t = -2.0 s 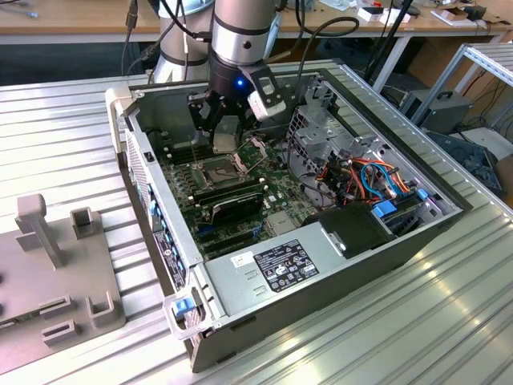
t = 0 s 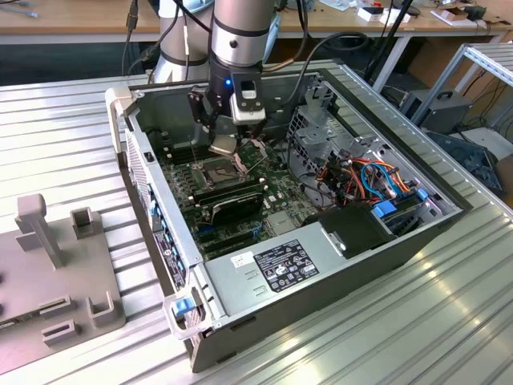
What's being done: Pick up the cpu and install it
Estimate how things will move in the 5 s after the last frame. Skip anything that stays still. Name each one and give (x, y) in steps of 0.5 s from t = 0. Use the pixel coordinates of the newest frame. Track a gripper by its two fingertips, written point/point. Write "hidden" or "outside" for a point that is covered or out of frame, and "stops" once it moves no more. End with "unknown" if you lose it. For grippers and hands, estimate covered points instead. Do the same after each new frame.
gripper: (236, 148)/(213, 141) (236, 149)/(214, 141) (235, 151)/(215, 141) (235, 152)/(215, 141) (234, 154)/(216, 141) (233, 155)/(217, 141) (233, 155)/(217, 141) (232, 156)/(217, 141) (231, 157)/(218, 142) stops

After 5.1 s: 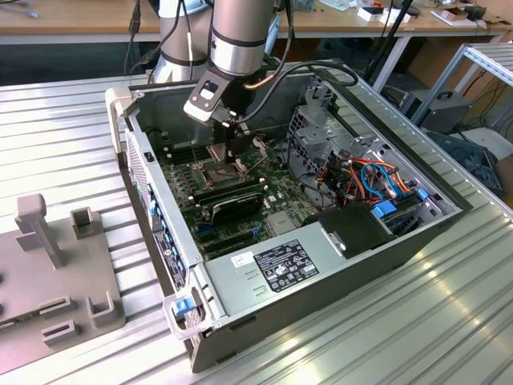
square silver CPU chip: (222, 152) (222, 155) (221, 158) (221, 159) (221, 161) (220, 162) (220, 163) (221, 165) stops
gripper: (229, 161)/(219, 145) (228, 164)/(218, 148) (228, 165)/(218, 149) (228, 166)/(218, 151) (227, 168)/(217, 152) (227, 169)/(217, 154) (226, 169)/(216, 154) (226, 172)/(216, 156) stops

